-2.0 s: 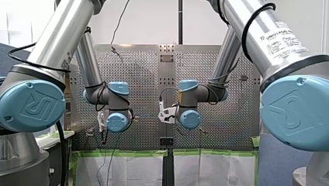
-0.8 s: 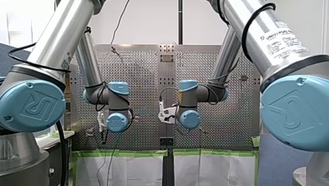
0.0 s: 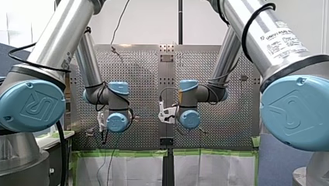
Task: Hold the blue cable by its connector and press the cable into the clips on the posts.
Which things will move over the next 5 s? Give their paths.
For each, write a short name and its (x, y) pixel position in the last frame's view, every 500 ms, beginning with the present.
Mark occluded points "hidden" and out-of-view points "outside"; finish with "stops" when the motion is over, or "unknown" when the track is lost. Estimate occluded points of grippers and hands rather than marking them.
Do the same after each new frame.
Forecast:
robot's left gripper: (129, 113) (129, 113) (129, 113) (129, 113) (129, 113) (129, 113) (129, 119) (129, 119) (129, 119) (131, 118) (130, 106)
robot's right gripper: (175, 110) (175, 110) (175, 110) (175, 110) (175, 110) (175, 110) (171, 118) (171, 118) (171, 118) (167, 116) (167, 91)

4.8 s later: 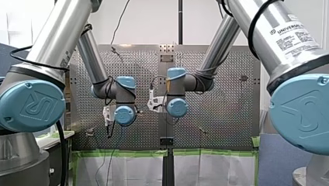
blue cable: (118, 139) (118, 133) (114, 126) (108, 123) (102, 120) (100, 119) (100, 119) (96, 119) (90, 117) (88, 115) (90, 113)
robot's left gripper: (133, 109) (129, 97) (123, 80) (115, 71) (106, 70) (104, 65) (103, 53) (102, 51) (101, 53) (99, 51) (100, 49)
robot's right gripper: (166, 101) (167, 77) (164, 74) (155, 80) (150, 69) (147, 57) (146, 43) (145, 41) (145, 47) stops

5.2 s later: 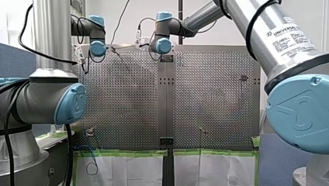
blue cable: (91, 112) (90, 109) (90, 107) (91, 105) (89, 105) (89, 105) (89, 107) (99, 113) (110, 113) stops
robot's left gripper: (100, 50) (101, 52) (101, 53) (102, 53) (103, 54) (100, 56) (105, 59) (106, 59) (108, 60) (108, 53) (106, 49)
robot's right gripper: (146, 46) (150, 47) (154, 54) (155, 55) (158, 56) stops

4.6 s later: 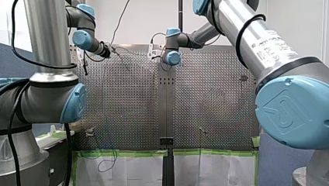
robot's left gripper: (108, 53) (106, 49) (108, 51) (109, 49) (110, 48) (110, 48) (115, 48) (125, 45) (135, 52) (130, 52) (131, 54)
robot's right gripper: (158, 57) (158, 57) (158, 58) (158, 59) (158, 60) (158, 61) (160, 62) (162, 64) stops

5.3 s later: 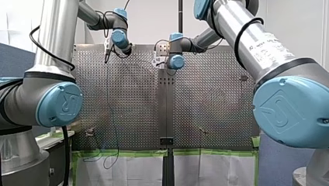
blue cable: (112, 113) (112, 113) (112, 113) (110, 109) (107, 96) (107, 91) (107, 87) (108, 86) (114, 88) (120, 93) (126, 97)
robot's left gripper: (129, 51) (128, 51) (126, 51) (128, 57) (135, 72) (138, 90) (141, 102) (148, 112) (152, 117) (156, 126) (163, 131)
robot's right gripper: (162, 64) (162, 64) (162, 65) (166, 70) (171, 81) (174, 89) (177, 96) (184, 107) (191, 132) (204, 155) (215, 163)

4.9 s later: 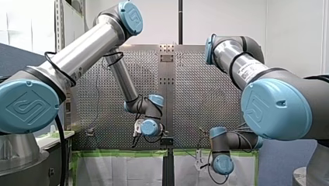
blue cable: (125, 97) (130, 98) (136, 100) (138, 101) (140, 102) (140, 101) stops
robot's left gripper: (161, 130) (170, 139) (177, 139) (182, 140) (182, 140) (185, 139) (190, 135) (191, 132) (190, 132) (192, 134) (194, 134)
robot's right gripper: (213, 165) (220, 152) (228, 133) (233, 134) (234, 137) (237, 134) (240, 132) (238, 131) stops

